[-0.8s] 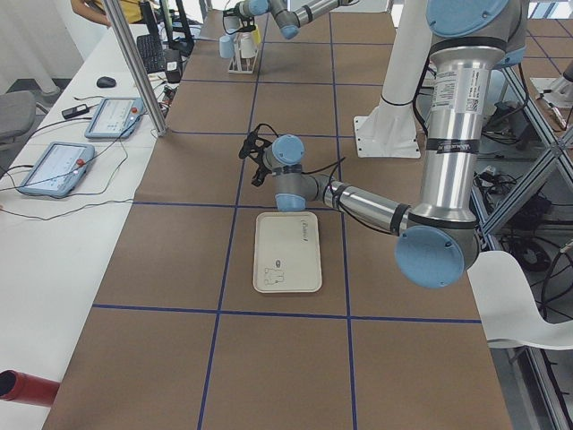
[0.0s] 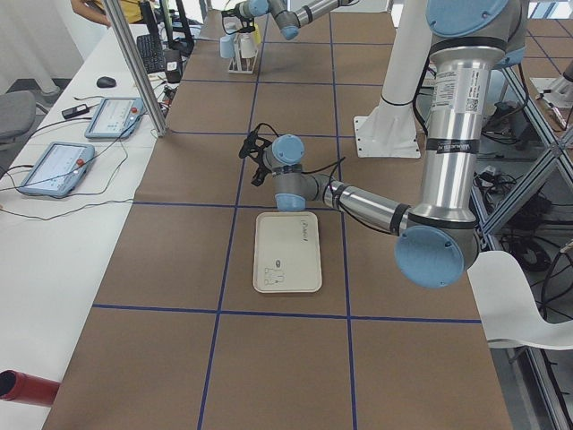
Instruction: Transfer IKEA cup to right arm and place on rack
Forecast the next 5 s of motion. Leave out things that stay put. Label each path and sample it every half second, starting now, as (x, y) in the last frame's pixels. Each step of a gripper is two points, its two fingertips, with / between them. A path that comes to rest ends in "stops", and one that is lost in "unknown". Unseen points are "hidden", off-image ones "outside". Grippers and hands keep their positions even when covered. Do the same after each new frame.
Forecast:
robot's left gripper: (256, 178)/(268, 157) (256, 177)/(268, 156) (256, 176)/(268, 155) (256, 177)/(268, 156) (256, 177)/(268, 156) (255, 187)/(268, 166) (229, 230)/(250, 212) (228, 304)/(247, 278) (261, 342)/(272, 310) (255, 331)/(268, 300) (252, 317)/(266, 287)
robot's right gripper: (241, 14)/(227, 17) (239, 12)/(224, 13) outside outside (276, 0)/outside (288, 5)/outside (292, 6)/outside (295, 7)/outside stops

